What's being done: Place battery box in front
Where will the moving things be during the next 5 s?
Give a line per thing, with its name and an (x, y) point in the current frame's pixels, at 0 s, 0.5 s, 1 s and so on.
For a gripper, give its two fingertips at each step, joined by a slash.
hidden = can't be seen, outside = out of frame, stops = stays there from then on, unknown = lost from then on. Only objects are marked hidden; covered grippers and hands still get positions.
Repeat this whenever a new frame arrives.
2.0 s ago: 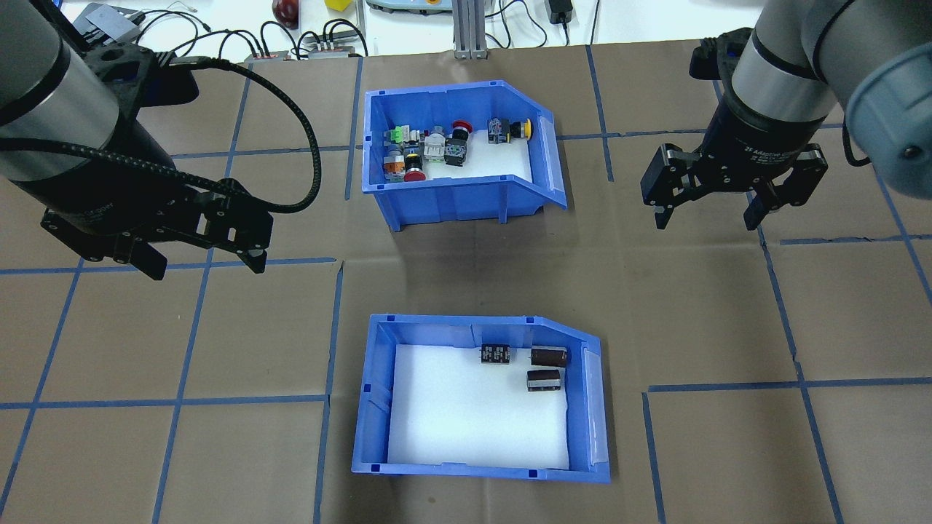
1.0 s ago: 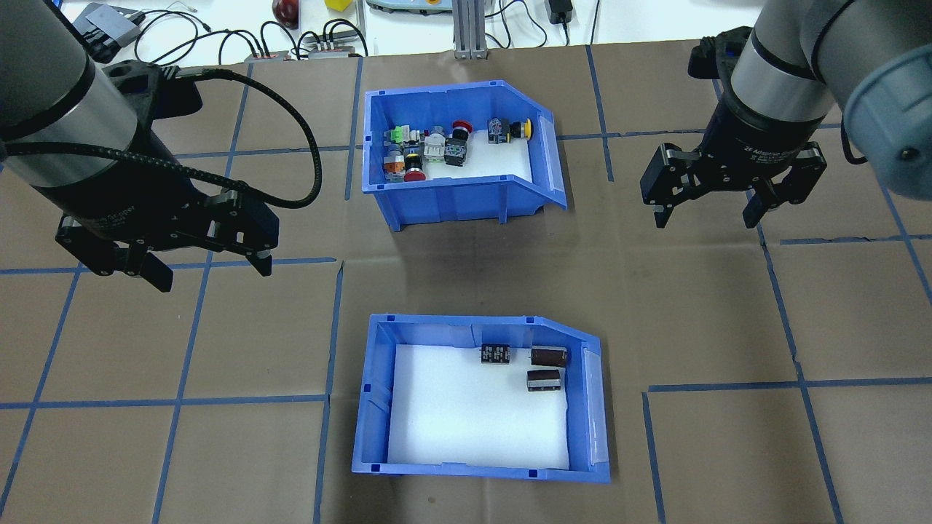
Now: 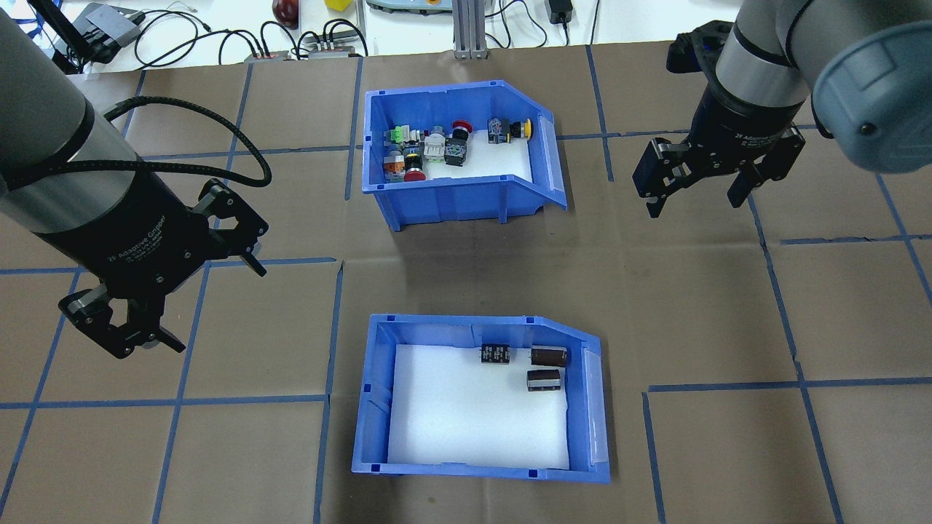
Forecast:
blue bin with colored buttons: (463, 154) (463, 154) (463, 154) (463, 154) (463, 154) (463, 154) (463, 155) (463, 159) (482, 144) (567, 121) (664, 115)
blue bin with black batteries: (481, 397) (481, 397) (481, 397) (481, 397) (481, 397) (481, 397) (481, 397) (481, 397) (482, 397) (477, 384) (429, 337)
robot's left gripper: (180, 342)/(255, 275) (239, 440)/(283, 353) (296, 507)/(314, 415) outside/(348, 447) (383, 501)/(390, 423) (418, 507)/(423, 430) (440, 506)/(442, 432) (443, 504)/(445, 450) (454, 474)/(454, 466) (456, 464)/(456, 464) (393, 412)/(393, 412)
robot's right gripper: (653, 211)/(729, 201) (639, 190)/(694, 158) (561, 165)/(591, 119) (474, 173)/(492, 123) (429, 198)/(441, 150) (431, 214)/(437, 169) (438, 214)/(441, 190) (440, 201)/(441, 196) (457, 182)/(457, 178) (542, 150)/(542, 146) (647, 146)/(646, 142)

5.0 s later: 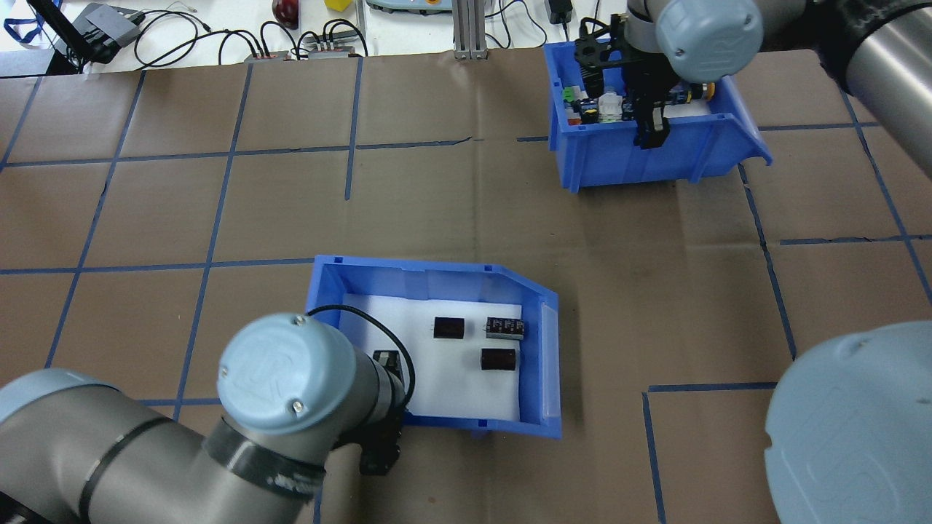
blue bin with colored buttons: (657, 115) (727, 124) (777, 157) (794, 192) (800, 196) (796, 217) (759, 255) (691, 282) (617, 303) (557, 323) (543, 343)
blue bin with black batteries: (434, 346) (395, 250) (434, 155) (490, 134) (497, 139) (495, 150) stops
robot's left gripper: (401, 421)/(401, 421) (355, 312)/(355, 312) (410, 203)/(410, 203) (471, 176)/(471, 176) (477, 180)/(477, 178) (473, 186)/(467, 157) (434, 187)/(442, 139) (311, 178)/(366, 139) (186, 210)/(268, 194) (161, 238)/(242, 250) (153, 241)/(237, 253)
robot's right gripper: (638, 146)/(637, 142) (722, 157)/(720, 153) (776, 199)/(774, 194) (798, 240)/(796, 235) (805, 247)/(803, 241) (800, 271)/(798, 265) (756, 315)/(754, 309) (677, 350)/(676, 344) (594, 373)/(594, 366) (530, 398)/(530, 390) (521, 414)/(520, 405)

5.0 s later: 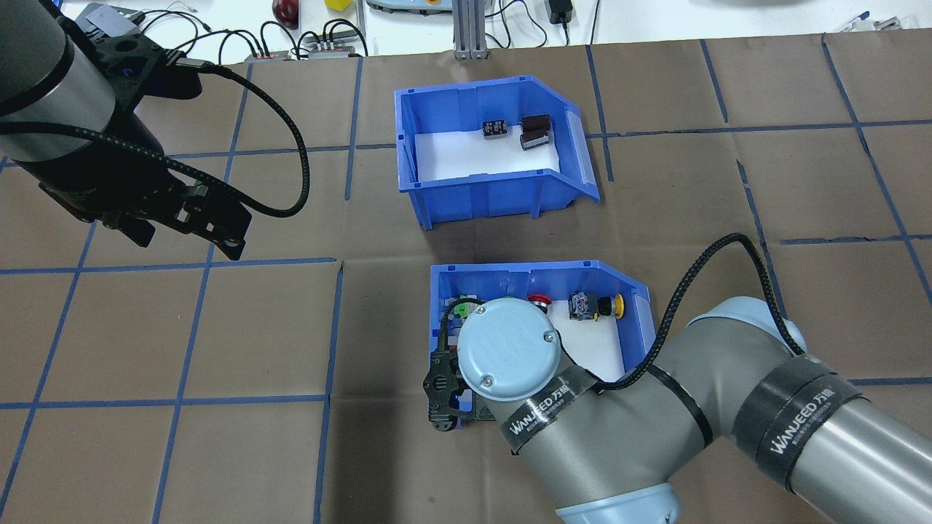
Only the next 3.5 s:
robot's left gripper: (153, 240)/(236, 252) (167, 249)/(253, 250) (189, 254)/(276, 258) (192, 258)/(278, 264) (195, 251)/(278, 261) (181, 247)/(264, 258) (166, 245)/(250, 255) (156, 249)/(242, 258)
robot's right gripper: (522, 412)/(521, 404) (516, 431)/(514, 401) (522, 424)/(521, 353) (569, 346)/(581, 277) (643, 271)/(681, 216) (677, 215)/(748, 192) (688, 187)/(772, 188) (678, 180)/(761, 184)

